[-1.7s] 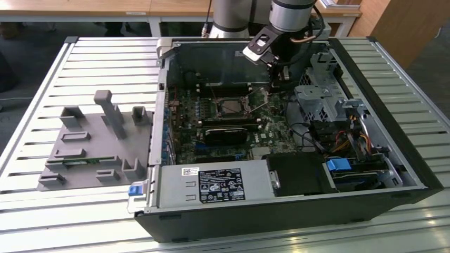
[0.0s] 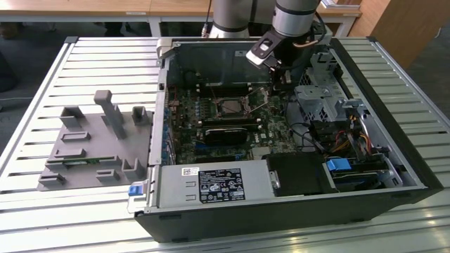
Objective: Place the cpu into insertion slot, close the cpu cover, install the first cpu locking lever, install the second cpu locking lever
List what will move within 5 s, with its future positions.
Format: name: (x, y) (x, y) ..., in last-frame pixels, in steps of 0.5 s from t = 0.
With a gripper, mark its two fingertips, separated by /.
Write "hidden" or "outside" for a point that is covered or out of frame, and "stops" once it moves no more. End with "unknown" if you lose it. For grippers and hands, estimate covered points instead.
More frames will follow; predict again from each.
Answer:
gripper: (278, 102)/(278, 102) (278, 103)/(278, 103) (277, 104)/(277, 104) (274, 104)/(274, 104) (272, 104)/(272, 104) (269, 105)/(269, 104) (268, 105)/(268, 105) (266, 105)/(266, 105) (263, 105)/(263, 105) (261, 106)/(261, 106) (259, 106)/(259, 106)

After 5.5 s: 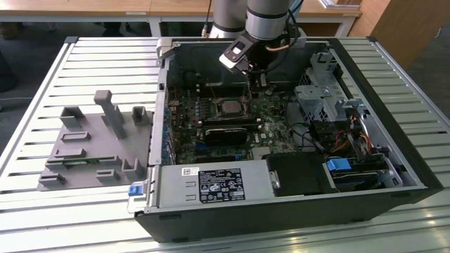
metal CPU cover: (248, 98) (246, 98) (243, 99) (238, 102) (234, 105) stops
gripper: (257, 106)/(257, 106) (255, 107)/(255, 106) (254, 107)/(254, 107) (252, 107)/(252, 107) (249, 108)/(249, 108) (247, 108)/(247, 108) (244, 109)/(244, 108) (241, 109)/(241, 109) (239, 109)/(239, 109) stops

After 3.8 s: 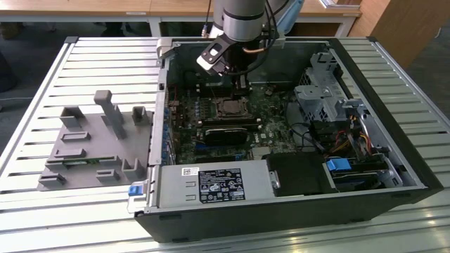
gripper: (240, 109)/(240, 109) (238, 109)/(238, 109) (237, 109)/(237, 109) (237, 109)/(237, 109) (237, 108)/(237, 108) (237, 107)/(237, 107) (237, 104)/(237, 104) (238, 100)/(238, 100) stops

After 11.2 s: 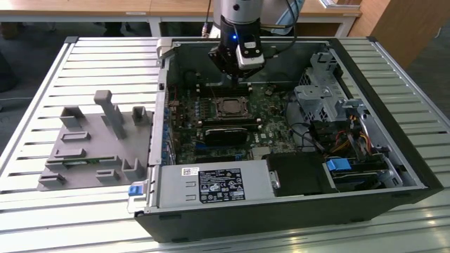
gripper: (237, 97)/(237, 97) (237, 97)/(237, 97) (237, 97)/(237, 97) (237, 97)/(237, 97) (237, 97)/(237, 97) (236, 97)/(236, 97) (231, 98)/(231, 98) (225, 99)/(225, 99) (223, 99)/(223, 99) (222, 100)/(222, 100) (217, 100)/(217, 100)

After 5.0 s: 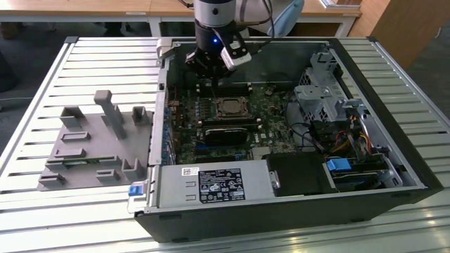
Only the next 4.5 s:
gripper: (217, 100)/(217, 100) (213, 101)/(213, 101) (210, 102)/(210, 102) (209, 101)/(209, 101) (207, 100)/(207, 100) (207, 99)/(206, 99) (206, 98)/(206, 98) (206, 97)/(206, 97) (208, 97)/(208, 97) (213, 96)/(213, 96)

